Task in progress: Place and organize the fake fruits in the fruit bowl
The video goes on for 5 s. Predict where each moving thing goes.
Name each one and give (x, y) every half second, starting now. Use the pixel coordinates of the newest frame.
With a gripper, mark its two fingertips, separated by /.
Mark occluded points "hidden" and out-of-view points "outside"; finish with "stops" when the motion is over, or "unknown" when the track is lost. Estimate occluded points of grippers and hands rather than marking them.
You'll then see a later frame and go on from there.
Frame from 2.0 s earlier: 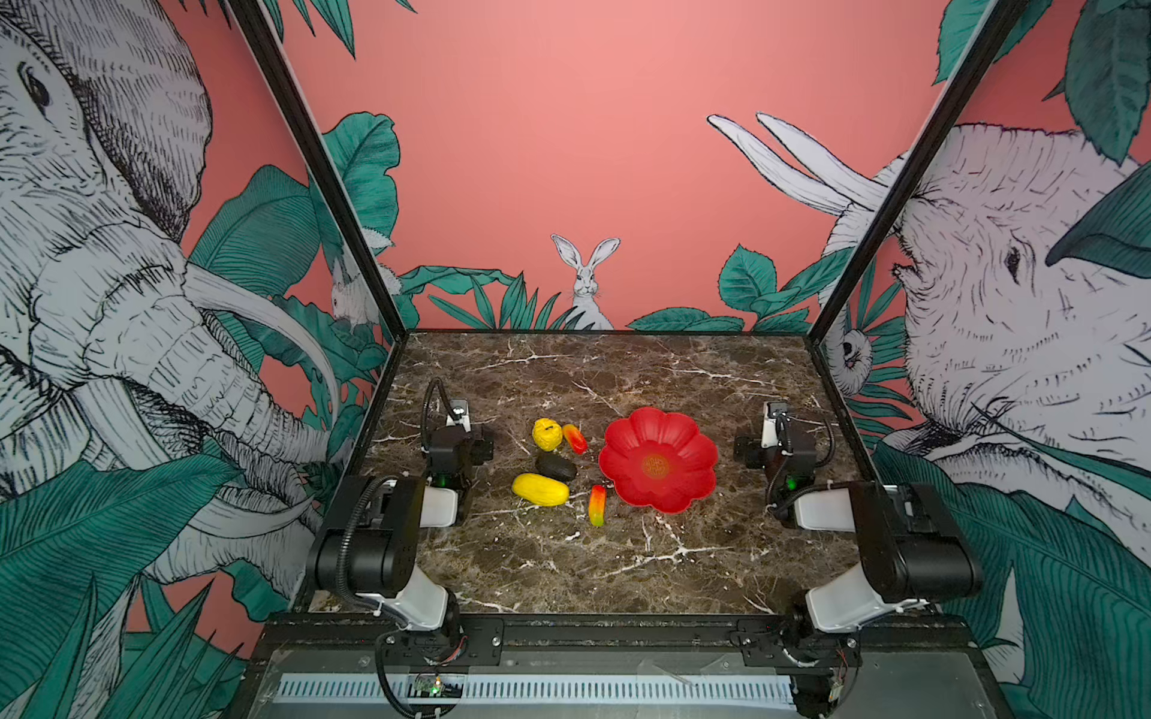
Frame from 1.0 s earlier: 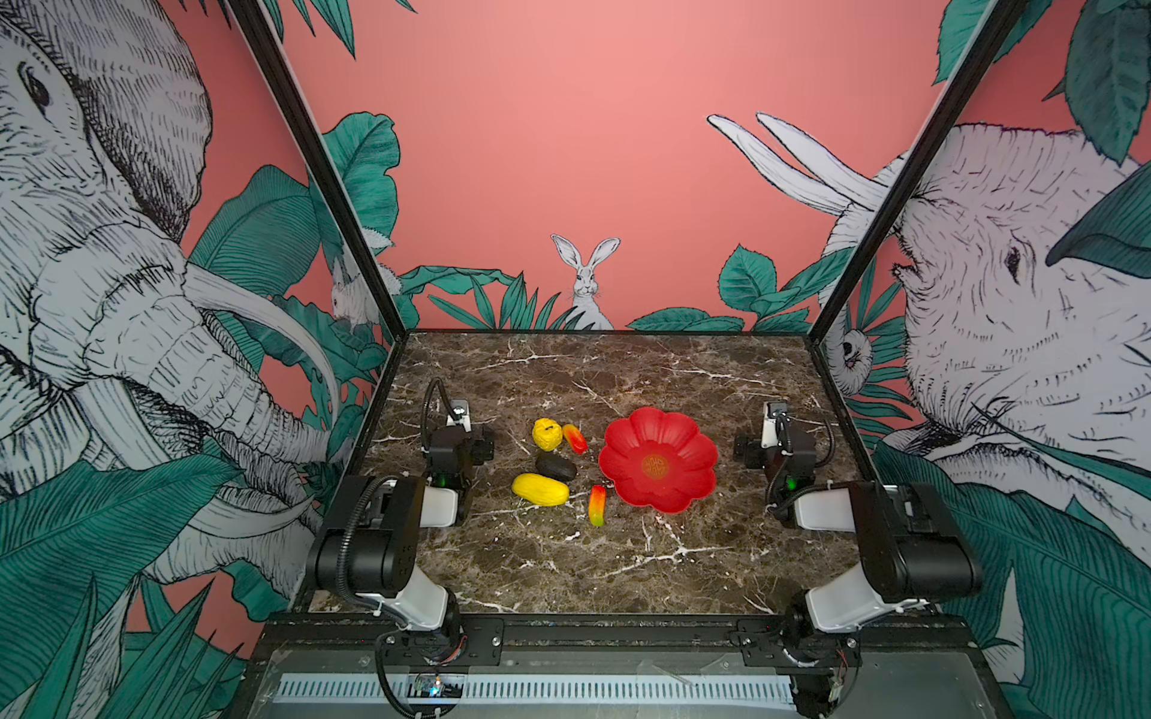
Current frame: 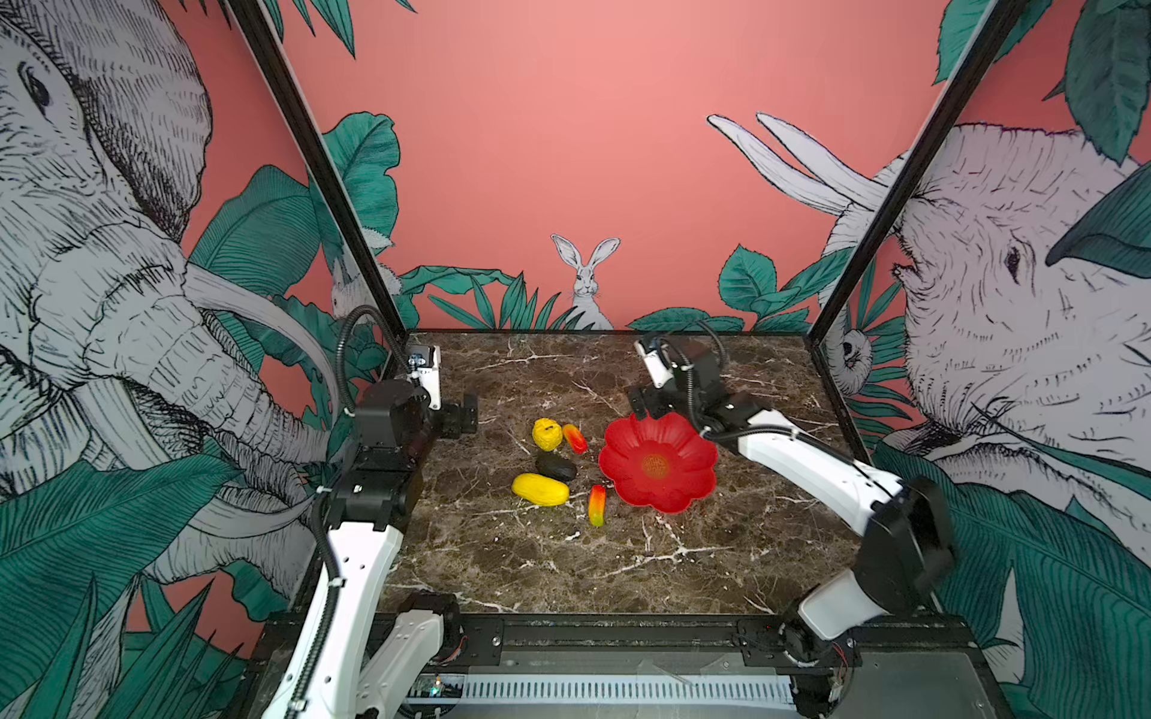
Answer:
yellow apple: (547, 433) (547, 433) (546, 434) (551, 429) (595, 396) (643, 437) (651, 444) stops
left gripper: (419, 397)/(471, 397) (433, 429)/(481, 429) (440, 442)/(486, 442) stops
right gripper: (628, 394)/(669, 372) (554, 427)/(588, 404) (528, 440)/(556, 419) (539, 434)/(564, 417) (585, 401)/(609, 385) (633, 440)/(658, 428) (639, 448)/(664, 435) (617, 428)/(655, 410) (554, 426)/(588, 404) (559, 444)/(589, 425) (564, 444)/(585, 429)

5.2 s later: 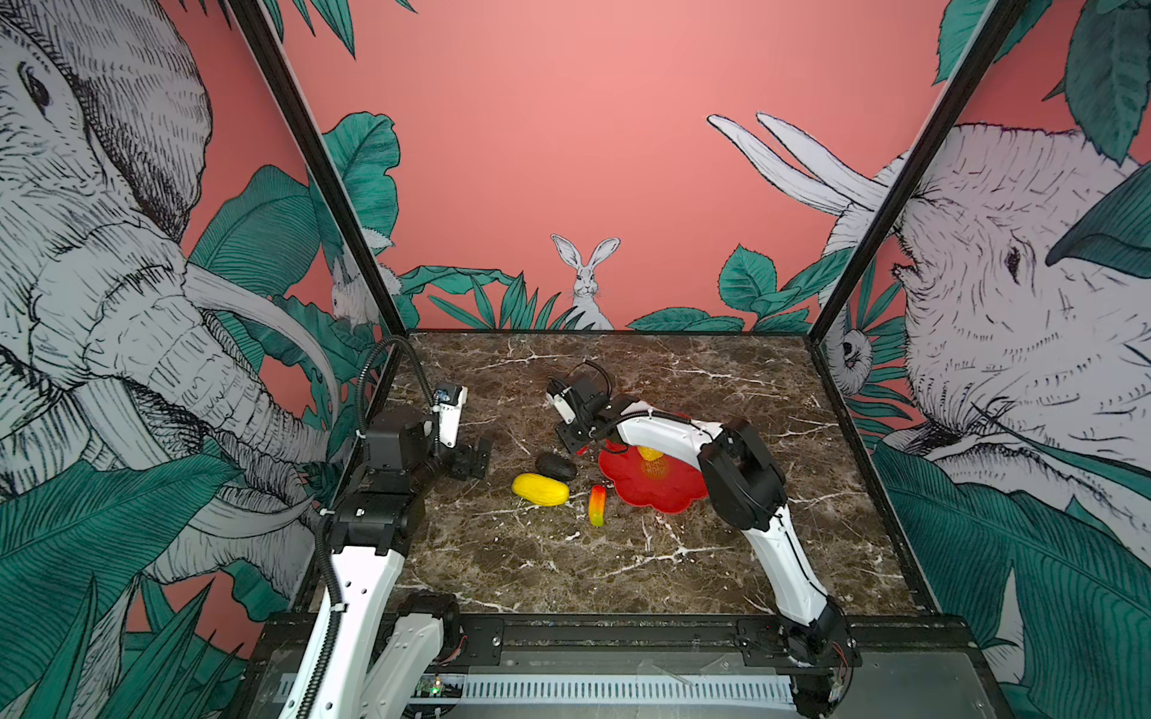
small red-orange mango: (575, 439) (646, 412) (683, 437) (682, 449) stops
dark avocado: (556, 466) (556, 466) (556, 466) (556, 466) (556, 466) (556, 466) (556, 466) (556, 466) (557, 466) (560, 461) (591, 427)
right gripper: (567, 444)/(583, 431) (639, 415)/(655, 406) (674, 440)/(692, 432) (673, 451)/(691, 444) (668, 443)/(697, 433) (654, 429)/(691, 414) (597, 441)/(631, 419) (545, 467)/(573, 442) (545, 474)/(567, 452) (551, 469)/(567, 451) (581, 434)/(600, 416)

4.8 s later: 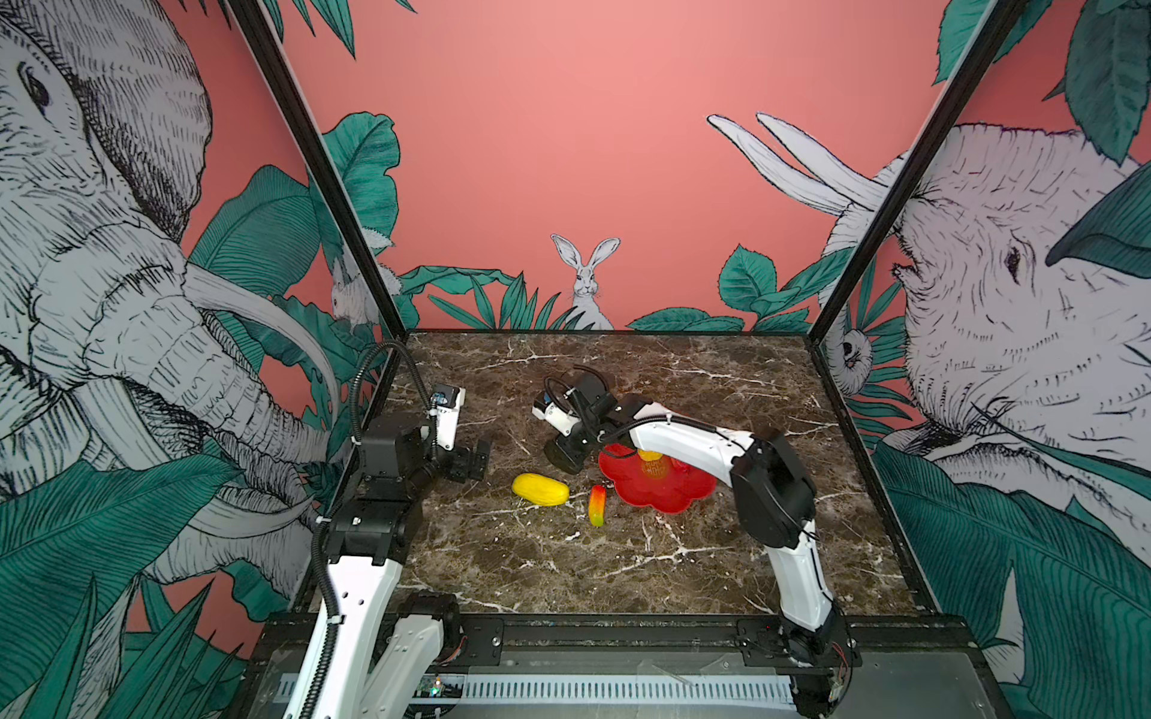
dark avocado: (563, 457) (614, 441) (650, 473) (673, 474) (674, 475) (670, 476) (669, 476) hidden hidden hidden hidden
right gripper: (554, 464)/(570, 446) (603, 447)/(623, 430) (639, 478)/(659, 462) (661, 477)/(682, 463) (661, 475)/(686, 461) (655, 474)/(686, 458) (656, 451)/(694, 433) (589, 501)/(622, 474) (574, 516)/(605, 489) (578, 516)/(607, 491) (586, 510)/(602, 498)

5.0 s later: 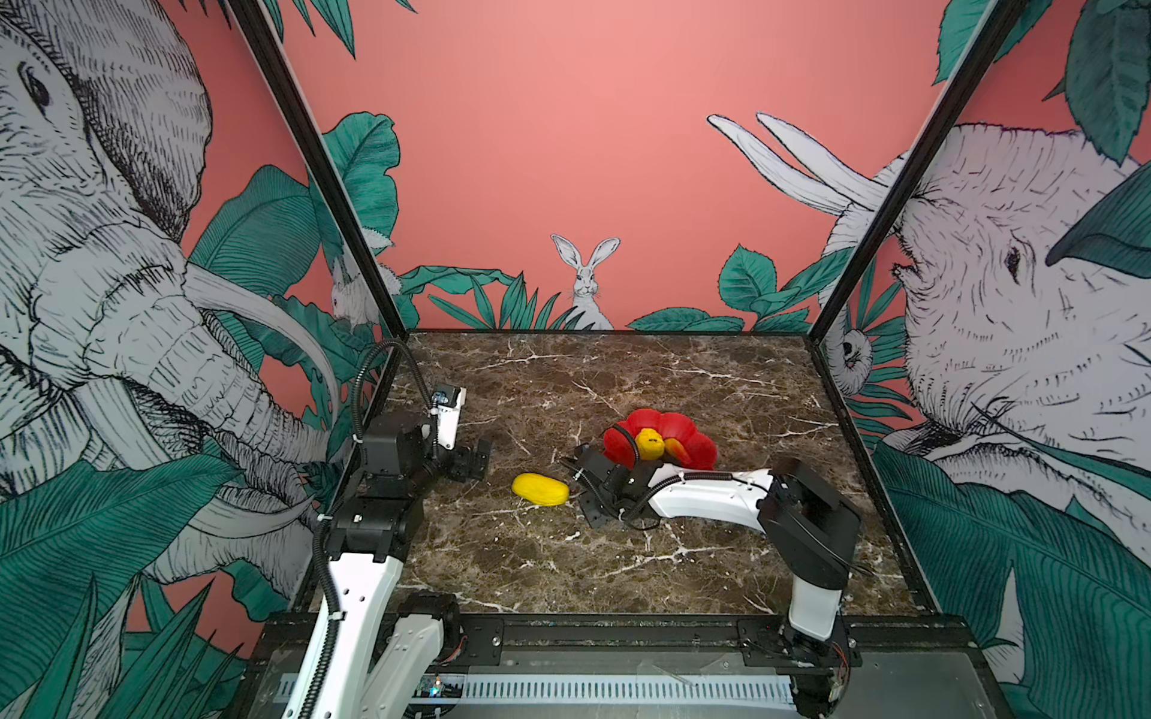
red-yellow-green mango: hidden (592, 498) hidden hidden hidden (655, 478) stops
large oblong yellow fruit: (540, 489) (540, 489) (540, 489) (540, 489) (540, 489) (540, 489) (540, 489) (540, 489) (541, 489) (565, 478) (624, 458)
right gripper: (586, 510)/(602, 498) (584, 505)/(601, 493) (629, 469)/(646, 457) (637, 479)/(653, 467) (638, 484)/(661, 468) (623, 473)/(653, 452) (593, 474)/(621, 450) (559, 488)/(581, 464) (534, 500)/(549, 476) (561, 486)/(576, 466) (618, 465)/(638, 447)

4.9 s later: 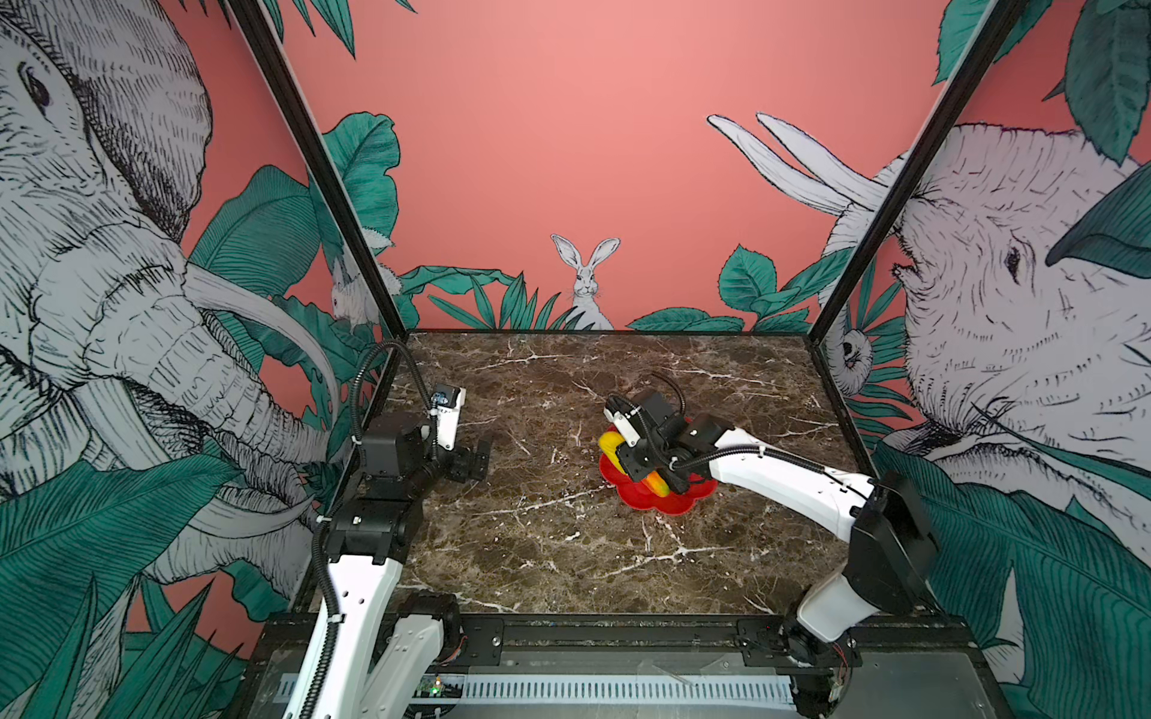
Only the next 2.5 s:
large oblong yellow fruit: (622, 455) (631, 471) stops
right gripper: (617, 462)/(637, 444) (622, 478)/(642, 460) (615, 478)/(647, 455) (709, 419)/(757, 417) (724, 425)/(771, 424) (740, 430)/(785, 432)

